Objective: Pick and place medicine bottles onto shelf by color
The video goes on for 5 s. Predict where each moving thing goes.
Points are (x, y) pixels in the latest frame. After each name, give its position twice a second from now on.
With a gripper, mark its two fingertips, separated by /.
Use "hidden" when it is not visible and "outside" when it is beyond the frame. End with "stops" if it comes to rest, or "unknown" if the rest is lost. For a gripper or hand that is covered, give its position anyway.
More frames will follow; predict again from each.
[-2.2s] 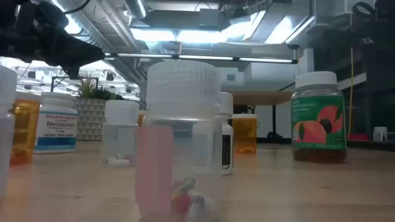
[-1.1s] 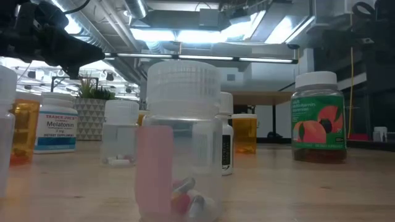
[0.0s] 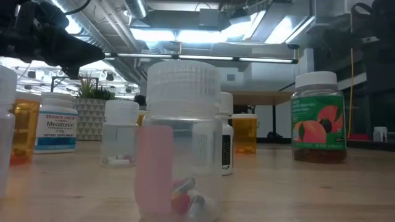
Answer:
robot's left gripper: (103, 55)/(101, 51) (104, 44)/(102, 39) (103, 43)/(101, 38) (103, 43)/(101, 39) (103, 44)/(101, 39) (103, 46)/(101, 41) (103, 51)/(101, 47) stops
robot's right gripper: (365, 23)/(325, 35) (341, 21)/(313, 49) outside outside outside outside/(391, 44) outside outside outside outside outside

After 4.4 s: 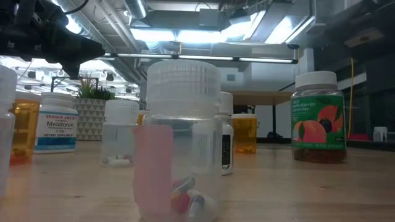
small clear pill bottle: hidden hidden hidden hidden hidden (256, 85) (250, 85) (248, 86) (248, 86) hidden hidden
robot's right gripper: outside outside outside (231, 22)/(233, 22) (246, 56)/(249, 59) (250, 85)/(253, 87) (245, 84)/(249, 86) (236, 67)/(240, 70) (233, 13)/(231, 27) (228, 45)/(222, 56) (253, 92)/(248, 101)

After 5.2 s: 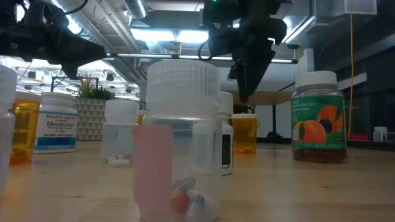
orange pill bottle with white cap: (244, 133) (244, 133) (244, 133) (244, 133) (243, 133) (243, 133) (228, 93) (213, 53) (245, 60) (265, 80) (267, 85)
robot's right gripper: (249, 96)/(244, 103) (236, 98)/(231, 102) (252, 100)/(244, 106) (255, 105)/(244, 111) (253, 120)/(242, 123) (245, 130)/(237, 128) (235, 108)/(228, 109) (212, 47)/(210, 46) (242, 61)/(244, 58) (263, 79)/(266, 81) (261, 85)/(264, 87)

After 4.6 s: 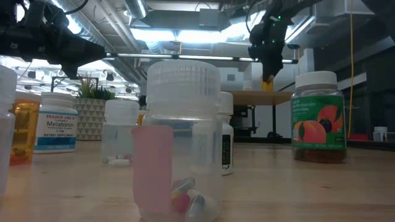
robot's right gripper: (264, 83)/(266, 85) (261, 83)/(264, 86) (261, 79)/(264, 82) (253, 41)/(257, 48) (244, 2)/(243, 19) outside (262, 2)/(259, 16) (250, 64)/(236, 76) (237, 69)/(214, 85) (220, 88)/(200, 98) (220, 111)/(200, 115)

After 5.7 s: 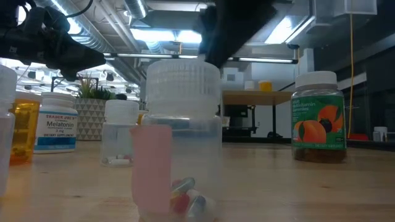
white bottle with black label: (207, 89) (201, 40) (223, 73) (230, 85) stops
robot's right gripper: (207, 73)/(200, 77) (196, 23)/(198, 22) (225, 73)/(228, 73) (227, 84)/(229, 85) (221, 69)/(226, 72) (233, 41)/(234, 55) (278, 28)/(273, 48) (318, 46)/(312, 64) (297, 41)/(297, 62) (294, 55)/(303, 67) (306, 54)/(312, 72)

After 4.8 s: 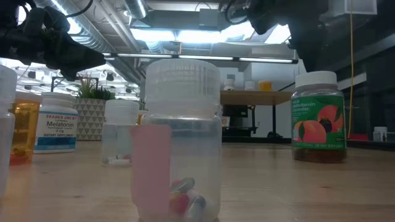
green multivitamin gummies bottle: (318, 118) (318, 118) (318, 118) (318, 118) (317, 117) (315, 117) (302, 111) (268, 92) (245, 56) (245, 44) (251, 57)
robot's right gripper: (307, 59)/(313, 73) (302, 47)/(306, 69) (303, 61)/(310, 75) (303, 74)/(316, 83) (314, 97)/(328, 105) (308, 96)/(323, 104) (291, 76)/(305, 86) (275, 80)/(289, 88) (249, 28)/(260, 36) (248, 41)/(261, 46) (256, 56)/(270, 60)

